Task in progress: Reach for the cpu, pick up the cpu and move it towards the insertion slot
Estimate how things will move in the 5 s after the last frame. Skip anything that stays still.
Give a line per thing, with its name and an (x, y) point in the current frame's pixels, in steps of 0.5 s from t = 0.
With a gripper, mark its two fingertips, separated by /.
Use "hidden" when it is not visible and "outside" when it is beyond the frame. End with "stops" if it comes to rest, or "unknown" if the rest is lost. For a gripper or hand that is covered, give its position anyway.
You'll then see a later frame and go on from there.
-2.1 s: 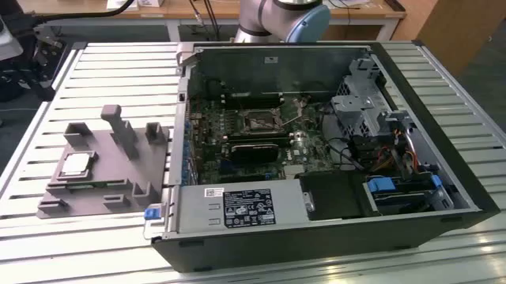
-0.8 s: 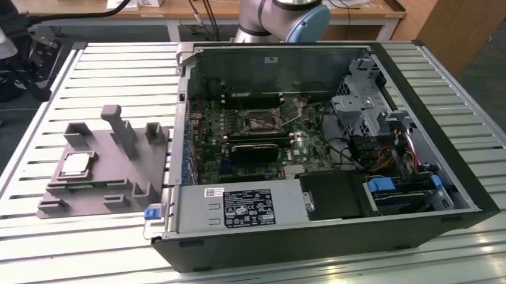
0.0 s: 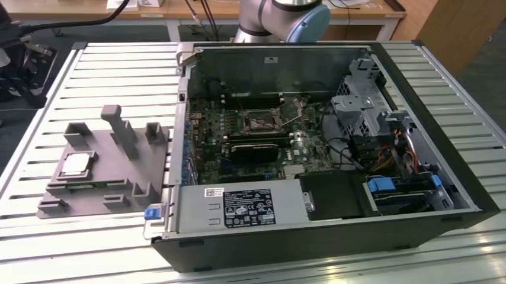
gripper: (44, 107)/(44, 107) (46, 112)/(45, 112) (56, 116)/(40, 116) (65, 119)/(34, 120) (69, 122)/(34, 124) (71, 126)/(37, 127) (74, 129)/(38, 131) (78, 133)/(37, 135) (80, 137)/(39, 139) (82, 139)/(41, 141) (83, 141)/(43, 144)

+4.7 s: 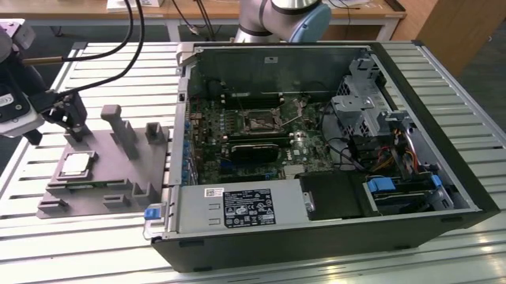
gripper: (82, 140)/(42, 142) (84, 143)/(44, 145) (85, 145)/(46, 147) (86, 147)/(47, 149) (87, 149)/(48, 151) (88, 151)/(49, 153) (89, 153)/(51, 155) (90, 156)/(52, 159) (91, 159)/(53, 161) (94, 161)/(53, 164) (95, 161)/(54, 164)

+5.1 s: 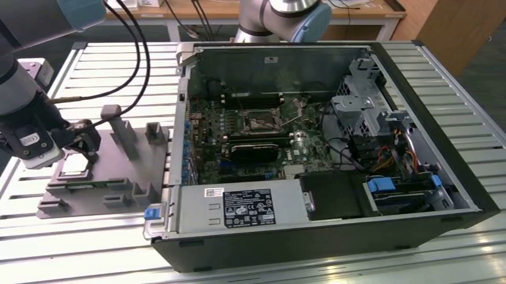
gripper: (95, 161)/(54, 163) (95, 161)/(55, 163) (96, 161)/(56, 164) (95, 162)/(56, 164) (96, 162)/(57, 164) (95, 162)/(57, 163) (95, 162)/(61, 163) stops

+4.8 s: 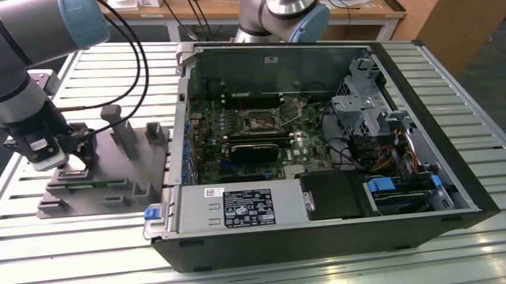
silver square CPU: (75, 163) (73, 160) (71, 158) (69, 156) (68, 154) (66, 153) (65, 151) (62, 148) (60, 146) (58, 144) (55, 141)
gripper: (90, 163)/(65, 164) (87, 160)/(62, 161) (86, 158)/(61, 159) (84, 156)/(58, 157) (83, 155)/(57, 156) (82, 154)/(56, 155) (80, 152)/(54, 153) (79, 150)/(52, 151) (77, 147)/(50, 149) (75, 145)/(47, 146) (73, 142)/(45, 144)

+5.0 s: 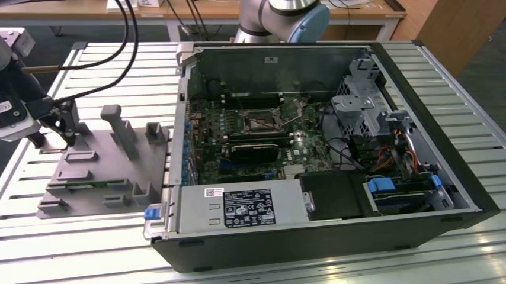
silver square CPU: (55, 141) (53, 138) (50, 135) (48, 133) (47, 131) (45, 129) (42, 127) (40, 125) (37, 122) (34, 119) (31, 116)
gripper: (73, 142)/(45, 144) (71, 140)/(42, 141) (68, 137)/(39, 138) (67, 135)/(38, 136) (66, 133)/(36, 134) (65, 132)/(35, 133) (63, 130)/(33, 131) (61, 128)/(31, 129) (60, 126)/(29, 127) (58, 124)/(26, 124) (54, 120)/(22, 120)

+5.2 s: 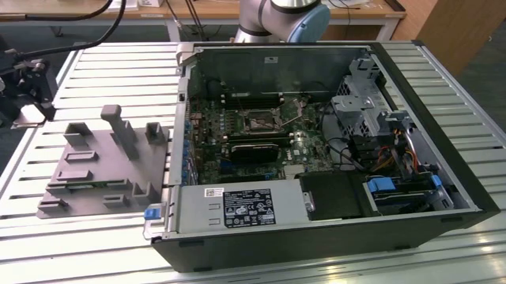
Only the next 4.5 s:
silver square CPU: (30, 115) (25, 110) (19, 104) (13, 97) (7, 90) (2, 83) (8, 82) (14, 81) (20, 80) (25, 79)
gripper: (53, 118)/(20, 118) (49, 113)/(15, 113) (44, 107)/(10, 107) (40, 101)/(4, 101) (34, 95)/outside (29, 88)/outside (27, 84)/outside (35, 84)/outside (45, 84)/(7, 84) (53, 84)/(16, 84)

